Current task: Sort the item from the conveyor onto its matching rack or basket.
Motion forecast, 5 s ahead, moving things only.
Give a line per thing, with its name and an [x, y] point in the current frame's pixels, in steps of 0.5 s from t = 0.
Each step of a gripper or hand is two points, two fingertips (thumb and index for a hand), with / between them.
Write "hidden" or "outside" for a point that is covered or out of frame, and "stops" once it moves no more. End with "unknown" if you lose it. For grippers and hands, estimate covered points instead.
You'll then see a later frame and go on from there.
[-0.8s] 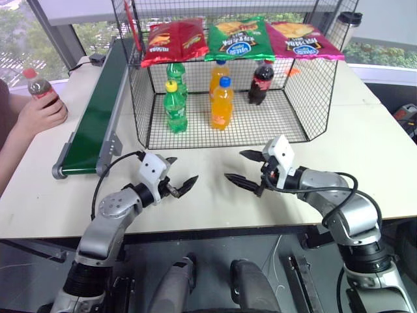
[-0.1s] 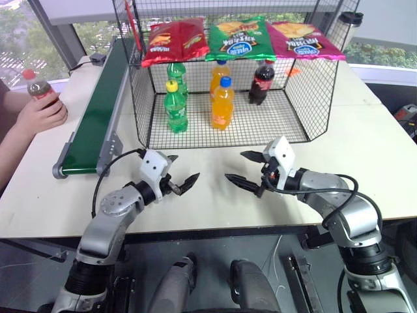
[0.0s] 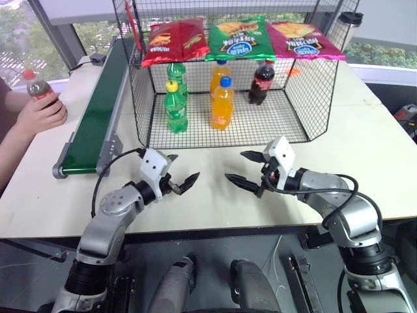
cola bottle with red cap: [45, 98] [44, 99] [85, 62] [109, 44] [103, 57] [96, 72] [87, 93] [73, 121] [66, 126] [130, 121] [186, 127]
left gripper: [179, 155]/[200, 172] [179, 154]/[200, 171] [176, 153]/[197, 169] [160, 145]/[185, 161] [108, 135]/[140, 147] [55, 149]/[89, 149] [51, 149]/[85, 147] [56, 145]/[92, 143] [62, 137]/[98, 133] [125, 132]/[156, 136] [177, 138]/[205, 149]
right gripper: [240, 153]/[225, 174] [239, 153]/[224, 175] [238, 153]/[223, 175] [235, 149]/[221, 173] [228, 139]/[213, 163] [224, 129]/[207, 151] [227, 129]/[209, 151] [228, 129]/[210, 150] [228, 129]/[210, 150] [231, 124]/[213, 145] [229, 120]/[213, 138]
human hand: [56, 95]/[62, 102] [58, 95]/[61, 103] [88, 57]/[97, 59] [71, 67]/[81, 72] [18, 117]/[23, 131] outside outside outside outside outside outside

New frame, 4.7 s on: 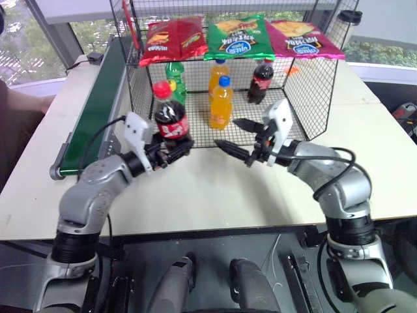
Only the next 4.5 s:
cola bottle with red cap: [173, 121] [195, 131] [217, 142] [230, 149] [242, 135] [266, 113] stops
left gripper: [164, 132]/[194, 142] [186, 142]/[213, 154] [208, 152]/[232, 167] [222, 158]/[243, 174] [216, 147]/[233, 171] [189, 147]/[211, 163] [189, 146]/[211, 162] [189, 145]/[212, 160] [192, 145]/[214, 160] [192, 149]/[212, 166]
right gripper: [233, 121]/[214, 141] [227, 119]/[213, 136] [221, 118]/[211, 132] [217, 117]/[210, 129] [235, 103]/[225, 112] [264, 81]/[253, 86] [265, 80]/[252, 84] [266, 78]/[251, 82] [284, 89]/[263, 99] [267, 149]/[250, 164]

